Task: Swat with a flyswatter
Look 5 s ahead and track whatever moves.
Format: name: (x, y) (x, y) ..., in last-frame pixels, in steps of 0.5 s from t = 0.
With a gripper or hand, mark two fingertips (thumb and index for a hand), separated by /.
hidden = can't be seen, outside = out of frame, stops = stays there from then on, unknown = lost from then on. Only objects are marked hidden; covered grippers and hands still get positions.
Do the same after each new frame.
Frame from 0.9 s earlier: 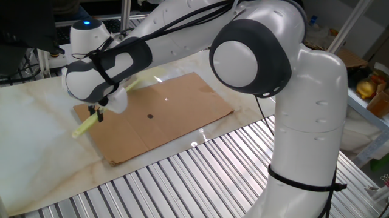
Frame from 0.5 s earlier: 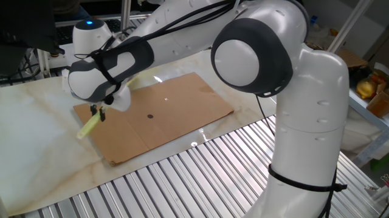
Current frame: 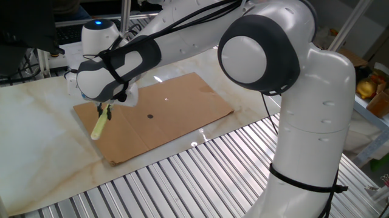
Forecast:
yellow-green flyswatter: (114, 91) (114, 92) (113, 91) (110, 90) (110, 90) (110, 88) (110, 88) (110, 88) (112, 88) (118, 87) (129, 85)
gripper: (107, 118)/(103, 117) (108, 118)/(104, 118) (112, 117)/(107, 117) (112, 118)/(108, 118) (113, 117)/(108, 117) (115, 114)/(110, 115) (115, 114)/(110, 115) (115, 114)/(110, 115) (115, 114)/(110, 115) (125, 112)/(121, 112) (144, 107)/(140, 108)

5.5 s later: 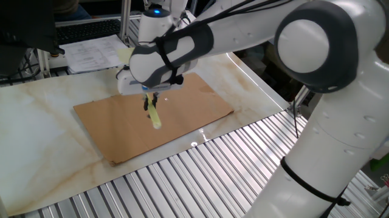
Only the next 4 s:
yellow-green flyswatter: (140, 84) (142, 86) (143, 87) (143, 87) (148, 101) stops
human hand: outside outside outside outside outside outside outside (67, 13)/(64, 19) (99, 15)/(97, 22)
gripper: (152, 108)/(148, 109) (157, 110)/(153, 111) (157, 111)/(153, 111) (157, 111)/(153, 111) (157, 111)/(153, 111) (157, 111)/(153, 111) (165, 108)/(142, 113) (164, 99)/(139, 103) (163, 96)/(138, 100)

